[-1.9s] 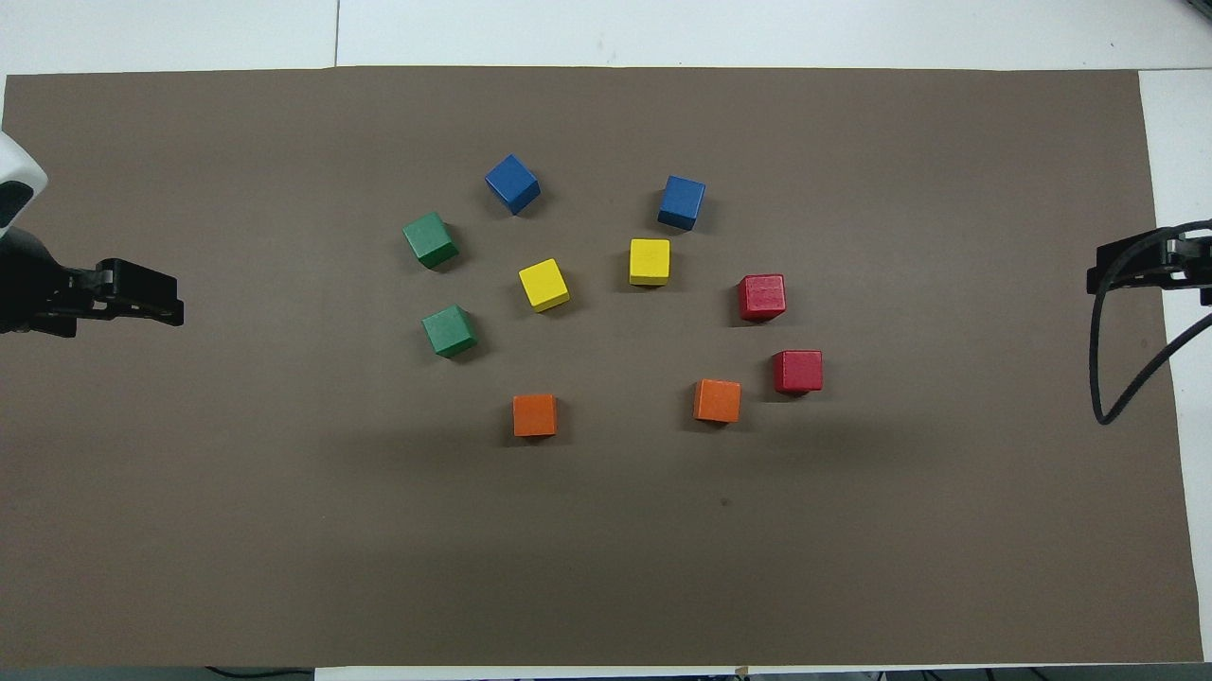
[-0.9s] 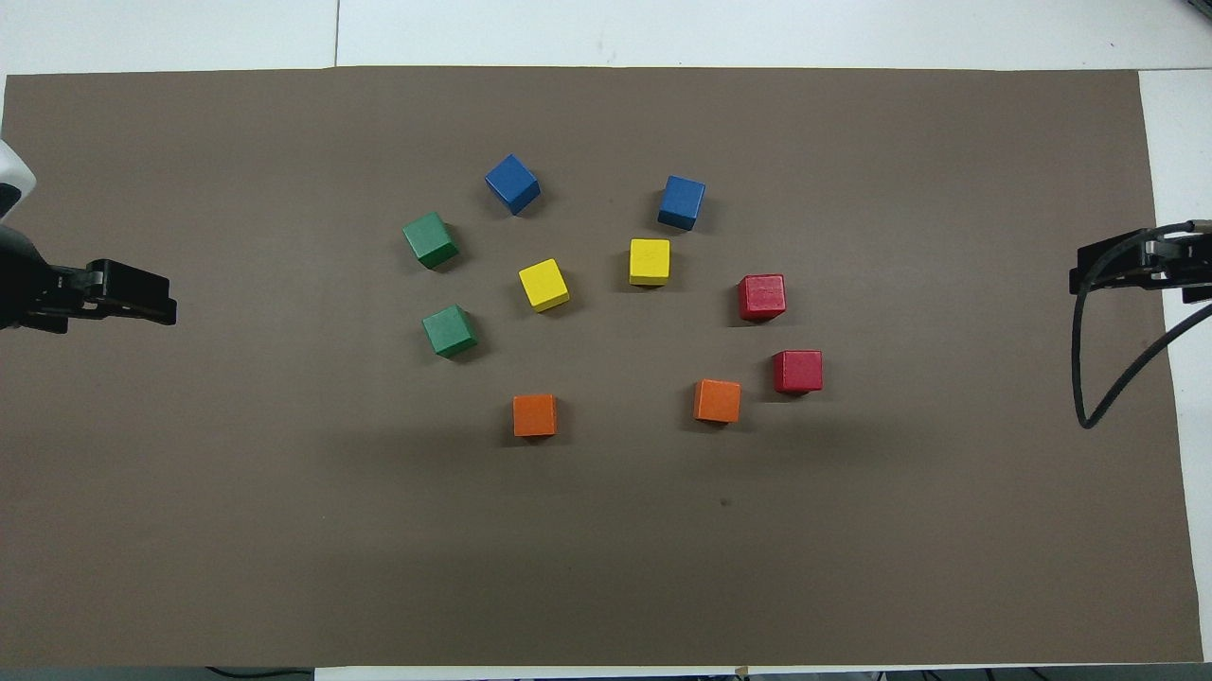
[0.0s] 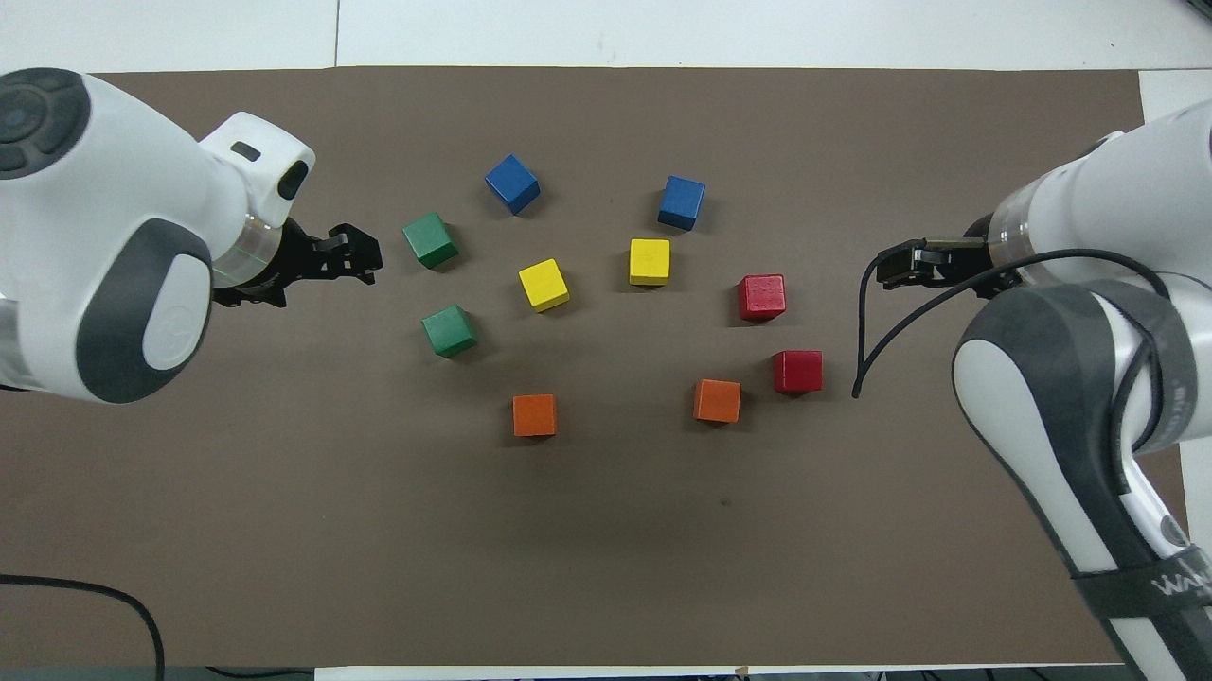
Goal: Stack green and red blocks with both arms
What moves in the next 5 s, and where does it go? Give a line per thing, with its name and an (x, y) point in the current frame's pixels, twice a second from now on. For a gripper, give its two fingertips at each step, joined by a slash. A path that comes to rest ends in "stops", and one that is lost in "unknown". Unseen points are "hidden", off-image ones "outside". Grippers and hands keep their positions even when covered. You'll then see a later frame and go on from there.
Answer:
green block: (449, 331) (449, 331) (449, 331) (449, 331) (449, 331) (449, 331) (449, 332) (387, 320) (242, 297) stops
red block: (797, 371) (797, 371) (797, 371) (797, 371) (797, 371) (797, 371) (797, 371) (797, 371) hidden (828, 348) (861, 337)
robot's left gripper: (363, 272)/(281, 294) (422, 280)/(351, 308) (458, 295)/(393, 324) (473, 305)/(410, 333) (472, 304)/(413, 337) (473, 304)/(415, 335) (466, 311)/(425, 333) (369, 296)/(330, 306) (250, 283)/(209, 287) (255, 280)/(215, 285) (263, 286)/(224, 290)
robot's right gripper: (977, 286)/(891, 278) (900, 306)/(820, 306) (877, 331)/(803, 333) (855, 346)/(784, 349) (850, 348)/(780, 351) (845, 351)/(777, 353) (824, 358)/(757, 359) (821, 365)/(755, 367) (822, 371)/(761, 372) (810, 372)/(772, 372) (917, 315)/(877, 315)

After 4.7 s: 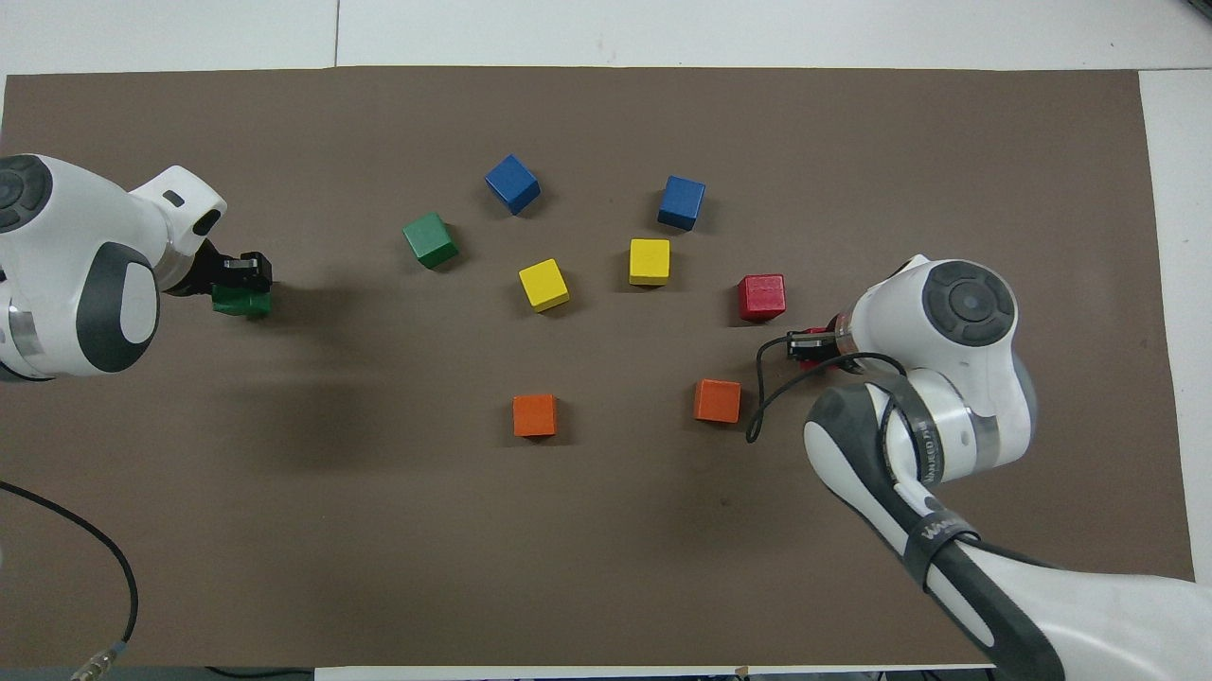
red block: (828, 348) (885, 329) (942, 309) (944, 318) stops
robot's left gripper: (258, 281)/(219, 286) (264, 288)/(226, 292) (264, 285)/(224, 290) (263, 258)/(195, 268) (341, 210)/(276, 241) (436, 190)/(376, 227) (441, 196)/(380, 228) (451, 209)/(392, 240) (455, 218)/(397, 247) (457, 223)/(400, 253) (437, 238)/(404, 256)
robot's right gripper: (836, 354)/(797, 353) (954, 310)/(914, 310) (968, 309)/(930, 310) (964, 319)/(926, 322) (962, 324)/(924, 326) (961, 325)/(924, 327) (961, 326)/(922, 328) (982, 315)/(916, 320) (992, 256)/(916, 261) (973, 254)/(894, 256) (957, 254)/(878, 259)

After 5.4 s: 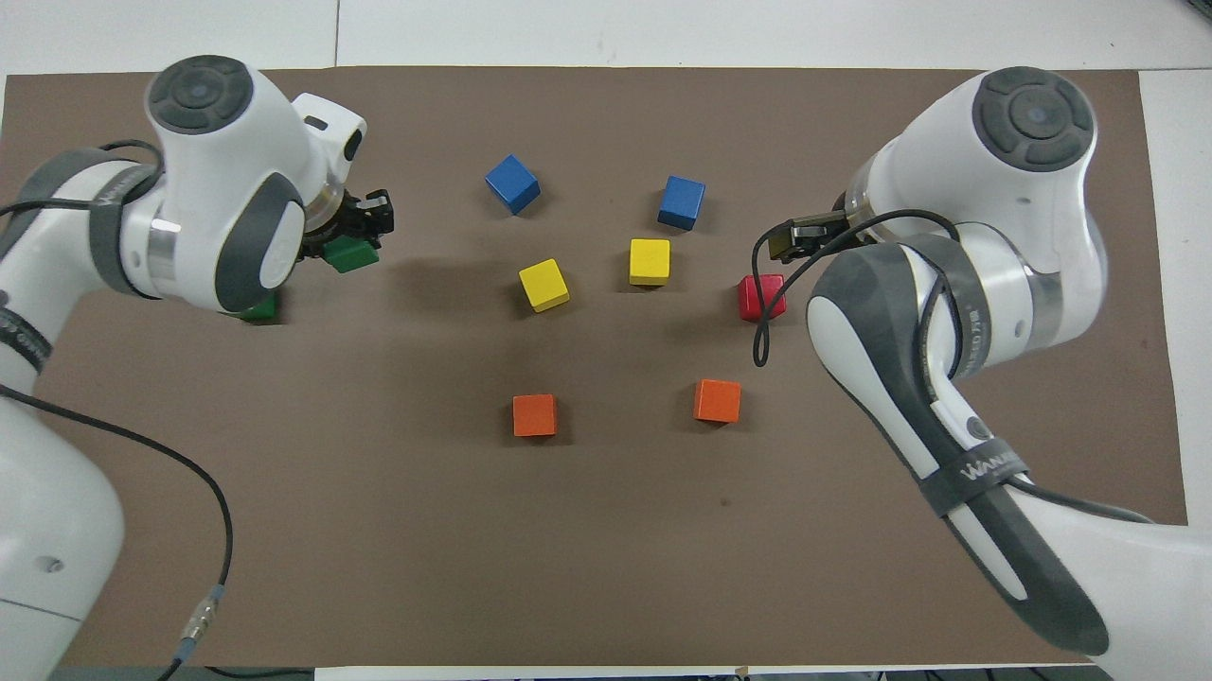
green block: (347, 248) (231, 262) (206, 275) (201, 281) (214, 286) stops
red block: (761, 297) hidden (761, 297) (761, 297) (761, 297) (761, 297) (761, 297) (842, 279) (928, 301) (976, 323) (978, 323)
robot's left gripper: (373, 238)/(333, 252) (259, 255)/(215, 260) (220, 273)/(178, 277) (230, 276)/(189, 280) (238, 281)/(198, 283) (236, 282)/(196, 285) (239, 283)/(199, 286) (243, 286)/(204, 288) (244, 286)/(204, 288) (254, 287)/(194, 291) (232, 281)/(160, 285)
robot's right gripper: (869, 245)/(791, 252) (811, 257)/(738, 264) (808, 263)/(738, 267) (806, 274)/(738, 274) (797, 286)/(731, 287) (795, 293)/(730, 294) (780, 298)/(743, 298) (851, 270)/(809, 268) (948, 310)/(904, 307) (1004, 332)/(961, 330) (994, 327)/(953, 329)

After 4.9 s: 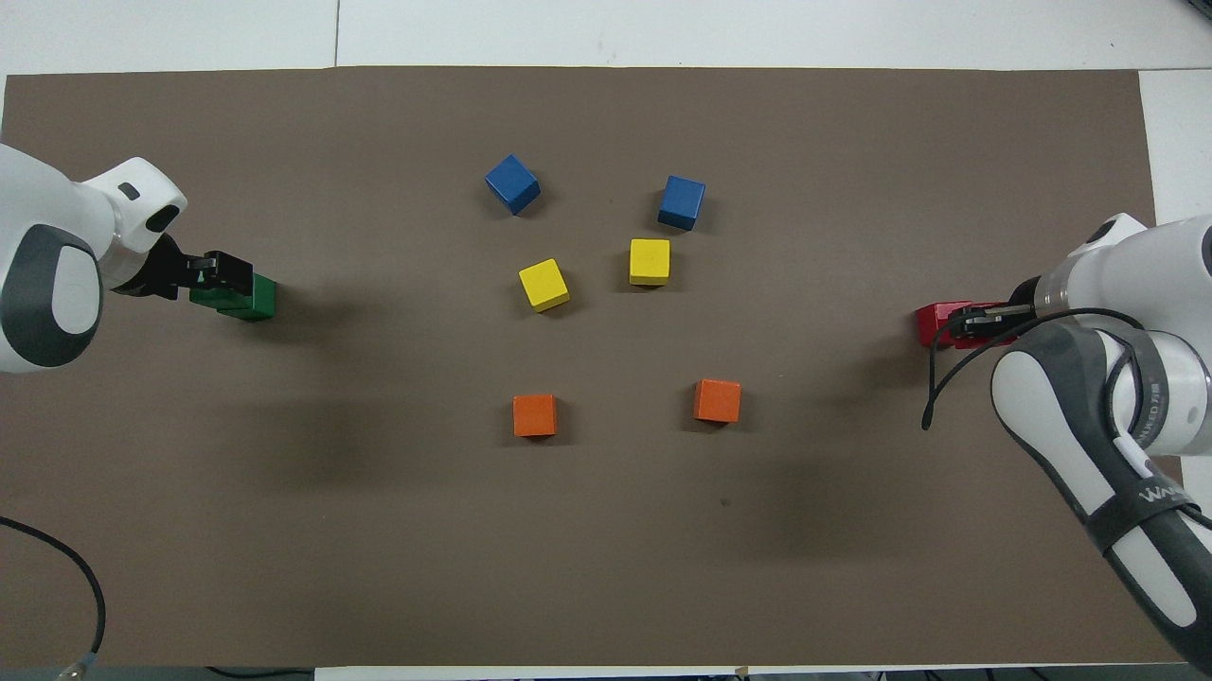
robot's left gripper: (242, 284)/(172, 289) (179, 286)/(96, 291) (146, 311)/(55, 317) (158, 316)/(66, 320) (166, 320)/(72, 325) (174, 321)/(80, 328) (176, 321)/(82, 328) (160, 314)/(64, 323) stops
robot's right gripper: (998, 327)/(956, 328) (989, 325)/(948, 327) (986, 318)/(945, 321) (981, 319)/(941, 322) (980, 319)/(940, 322) (980, 319)/(940, 322) (981, 320)/(941, 323) (981, 321)/(941, 324) (988, 320)/(936, 324) (1001, 317)/(931, 322) (1047, 279)/(966, 283)

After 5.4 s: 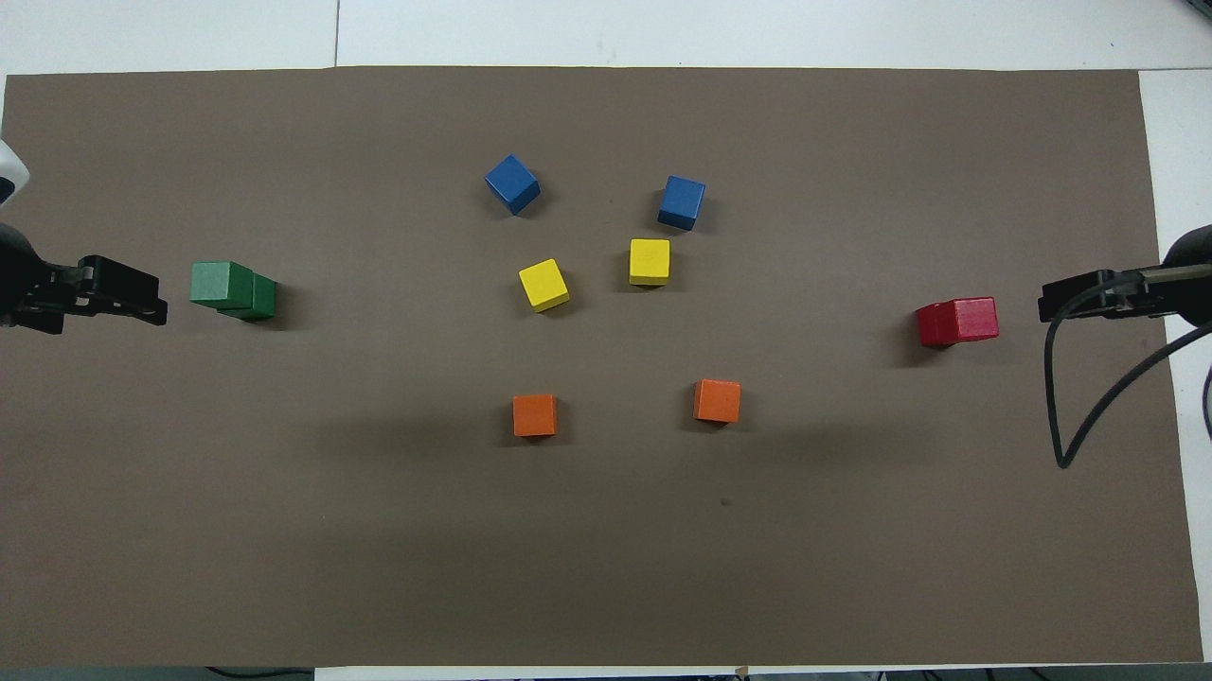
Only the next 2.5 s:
robot's right gripper: (1149, 306)/(1047, 309) (1182, 310)/(1075, 314) (1180, 315)/(1073, 319) (1184, 321)/(1077, 321) (1194, 328)/(1087, 326) (1194, 329)/(1087, 327)

